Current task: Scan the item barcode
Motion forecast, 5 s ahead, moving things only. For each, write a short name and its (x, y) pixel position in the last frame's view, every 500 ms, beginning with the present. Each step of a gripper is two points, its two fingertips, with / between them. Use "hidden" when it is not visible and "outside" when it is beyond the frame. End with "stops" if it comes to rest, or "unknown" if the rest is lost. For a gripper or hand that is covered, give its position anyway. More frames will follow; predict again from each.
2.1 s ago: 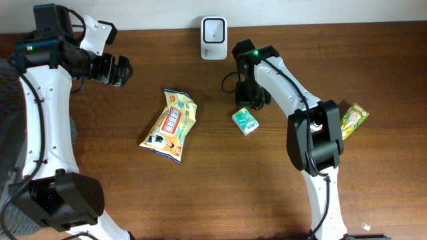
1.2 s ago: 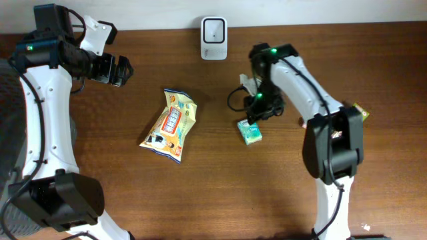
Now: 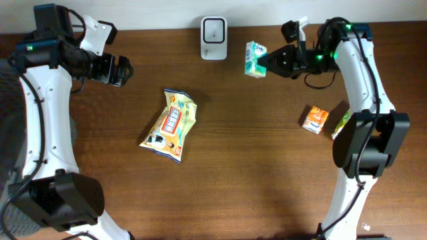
teal tissue pack: (255, 59) hidden hidden hidden (299, 126) stops
yellow snack bag: (171, 125) (171, 125) (171, 125) (171, 125) (171, 125) (173, 126) (178, 128) (203, 140) (233, 156) (238, 159) (221, 137)
right gripper: (258, 63)/(260, 59) (233, 42)/(238, 38) (208, 21)/(216, 17) (207, 24)/(216, 20) (285, 99)/(302, 101) (275, 109)/(290, 111) (213, 109)/(218, 111) (220, 109)/(231, 110) (244, 110)/(264, 109) (242, 136)/(245, 133) (220, 126)/(227, 121)

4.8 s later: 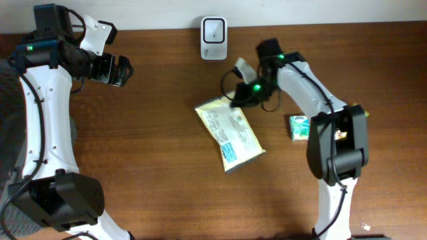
yellow snack bag: (230, 132) (207, 144) (204, 145) (208, 134) (209, 129) (189, 137) (195, 116) (210, 78) (226, 37) (227, 16) (258, 24)
right gripper: (231, 105)/(234, 102) (203, 158)/(217, 150) (195, 159)/(212, 150) (206, 142)/(222, 135) (241, 111)/(247, 106) (211, 126)/(214, 122) (214, 107)/(216, 103) (221, 71)/(224, 68) (225, 33)/(231, 31) (219, 15)/(226, 13) (265, 39)/(268, 32)

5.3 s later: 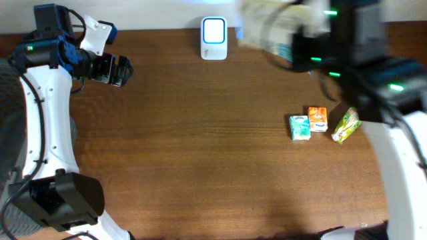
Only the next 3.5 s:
yellow snack bag: (277, 28) (321, 89) (330, 101) stops
left gripper: (131, 68)/(128, 76) (131, 68)/(128, 76) (131, 68)/(128, 76) (131, 68)/(128, 76) (131, 68)/(128, 76) (97, 81)/(139, 97) (104, 149)/(146, 153) (104, 149)/(146, 153)
right gripper: (292, 53)/(294, 44) (342, 82)/(361, 96) (334, 129)/(334, 105) (314, 142)/(327, 121) (294, 147)/(332, 141) stops

